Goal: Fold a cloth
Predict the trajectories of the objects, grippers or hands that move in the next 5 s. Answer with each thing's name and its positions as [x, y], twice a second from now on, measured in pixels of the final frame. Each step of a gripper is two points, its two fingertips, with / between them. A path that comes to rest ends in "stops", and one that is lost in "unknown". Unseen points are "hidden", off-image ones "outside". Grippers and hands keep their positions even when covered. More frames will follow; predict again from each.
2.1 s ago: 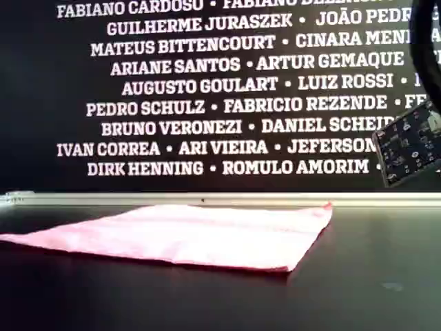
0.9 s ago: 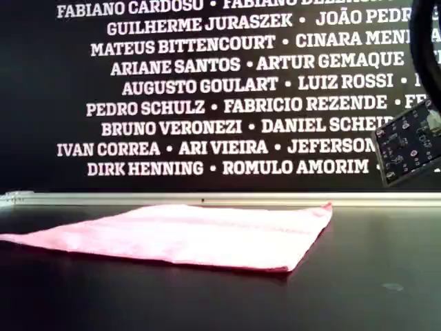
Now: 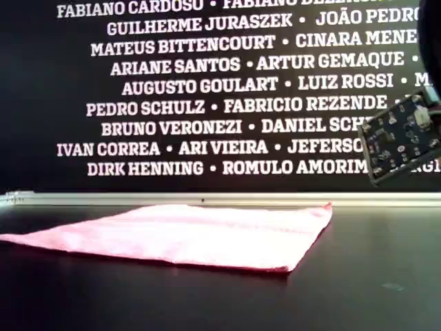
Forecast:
pink cloth: [193, 235] [193, 235] [193, 235] [193, 235] [193, 235] [192, 234] [192, 234] [192, 234] [189, 235] [185, 236] [181, 237]
left gripper: outside outside outside outside outside [0, 247]/[12, 218] [15, 241]/[33, 213] [21, 239]/[40, 218] [18, 243]/[32, 226] [13, 248]/[21, 236] [7, 253]/[10, 246]
right gripper: outside [398, 209]/[394, 187] [338, 179]/[319, 128] [309, 229]/[291, 184] [281, 279]/[264, 241] [262, 264]/[250, 229] [262, 264]/[250, 229] [262, 264]/[250, 231] [277, 263]/[267, 236] [296, 261]/[289, 242] [315, 259]/[310, 248]

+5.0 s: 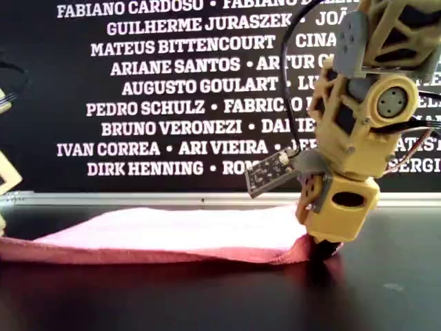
pink cloth: [181, 237] [184, 241] [193, 230] [202, 210] [207, 207] [210, 204] [210, 207] [213, 208] [209, 216] [205, 221] [205, 221]
left gripper: [7, 253]/[10, 246] outside outside [80, 171]/[84, 167] [112, 168]/[116, 164] [116, 165]/[120, 162] [114, 180]/[119, 174] [112, 199]/[121, 186] [112, 208]/[123, 191] [74, 108]/[87, 86] outside
right gripper: [315, 259]/[310, 248] [326, 268]/[322, 256] [325, 236]/[321, 226] [304, 186]/[302, 179] [295, 182]/[293, 176] [299, 176]/[297, 170] [303, 183]/[300, 177] [306, 182]/[303, 176] [309, 189]/[303, 176] [344, 128]/[337, 114] outside

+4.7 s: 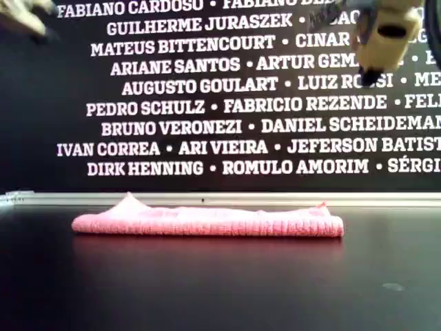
left gripper: [48, 41]/[62, 15] outside outside outside outside outside outside [40, 246]/[58, 220] [73, 239]/[89, 213] [100, 233]/[115, 207] [104, 232]/[116, 211]
right gripper: [366, 85]/[360, 72] outside outside [404, 111]/[405, 101] [401, 144]/[398, 127] [389, 206]/[377, 176] [368, 248]/[355, 213] [339, 252]/[329, 219] [323, 244]/[313, 212] [316, 241]/[308, 208] [314, 240]/[308, 214]

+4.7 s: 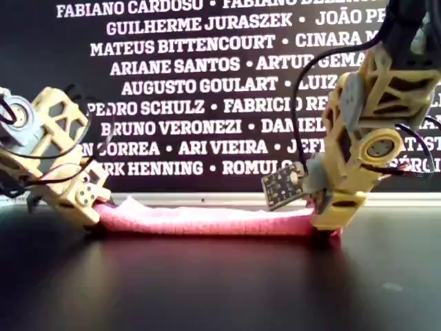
pink cloth: [210, 221] [210, 221] [210, 221] [209, 221] [198, 230] [191, 227] [188, 234] [188, 247] [189, 252] stops
left gripper: [104, 232]/[118, 206] [105, 232]/[114, 214] [105, 232]/[110, 222] [99, 232]/[105, 222] [55, 247]/[62, 234] [27, 239]/[33, 227] [12, 247]/[18, 234] [7, 262]/[14, 248] outside outside outside
right gripper: [314, 240]/[307, 208] [314, 240]/[309, 218] [314, 240]/[311, 228] [316, 230]/[313, 221] [327, 236]/[323, 225] [337, 228]/[334, 217] [347, 239]/[343, 223] [356, 248]/[350, 225] [367, 200]/[356, 174] [369, 105]/[360, 81] [367, 148]/[364, 112]

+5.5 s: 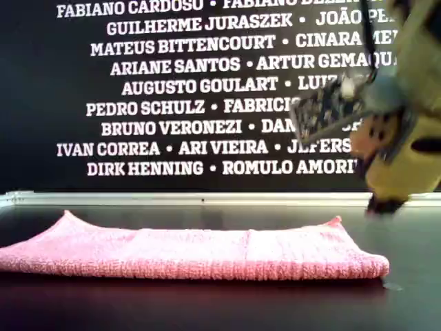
pink cloth: [187, 252] [187, 252] [187, 252] [187, 248] [190, 242] [184, 237] [141, 237] [107, 238] [93, 238] stops
right gripper: [369, 215]/[358, 177] [378, 290]/[359, 254] [349, 280]/[334, 247] [341, 265]/[329, 238] [336, 234]/[329, 216] [307, 201]/[304, 192] [191, 161]/[187, 154] [61, 202]/[57, 194] [13, 220]/[8, 212] [18, 223]/[11, 215] [21, 221]/[10, 210]

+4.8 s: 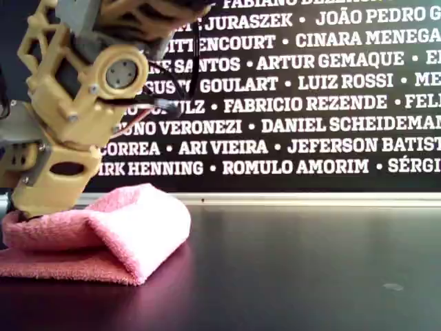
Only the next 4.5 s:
right gripper: [21, 225]/[13, 217] [21, 215]/[6, 200] [40, 153]/[24, 130] [235, 68]/[210, 34] [328, 67]/[316, 41] [394, 89]/[390, 69] [418, 143]/[416, 129] [433, 176]/[431, 165] outside outside

